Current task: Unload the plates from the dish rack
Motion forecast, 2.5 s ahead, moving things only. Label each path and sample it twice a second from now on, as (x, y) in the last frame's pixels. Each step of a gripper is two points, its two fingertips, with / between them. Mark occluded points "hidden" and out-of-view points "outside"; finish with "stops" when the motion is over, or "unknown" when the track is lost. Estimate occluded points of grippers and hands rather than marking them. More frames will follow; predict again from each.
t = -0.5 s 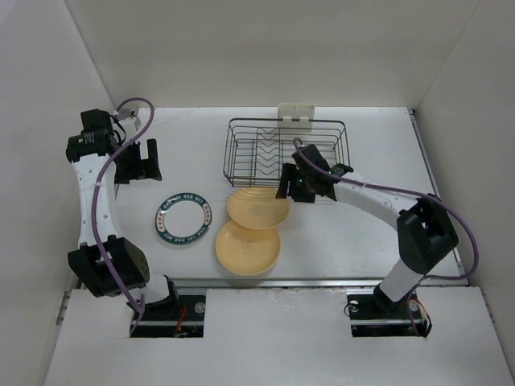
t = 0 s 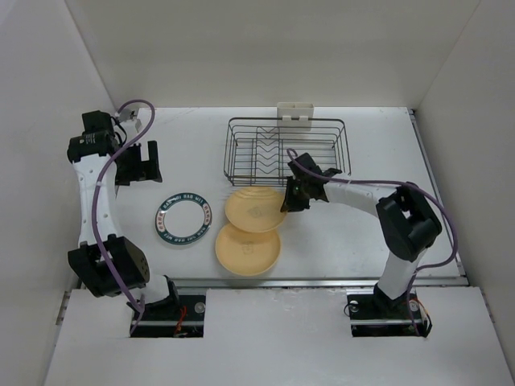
yellow plate: (256, 209) (251, 207) (246, 249) (250, 250) stops
robot's left gripper: (130, 183)/(161, 179) (130, 184)/(161, 181) (130, 184)/(161, 181) (130, 184)/(161, 181) (120, 187)/(153, 183) (114, 188)/(147, 181)
robot's right gripper: (283, 210)/(285, 210) (279, 203)/(279, 203) (268, 228)/(268, 227) (269, 208)/(294, 199) (369, 159)/(401, 173) (398, 160)/(429, 181)

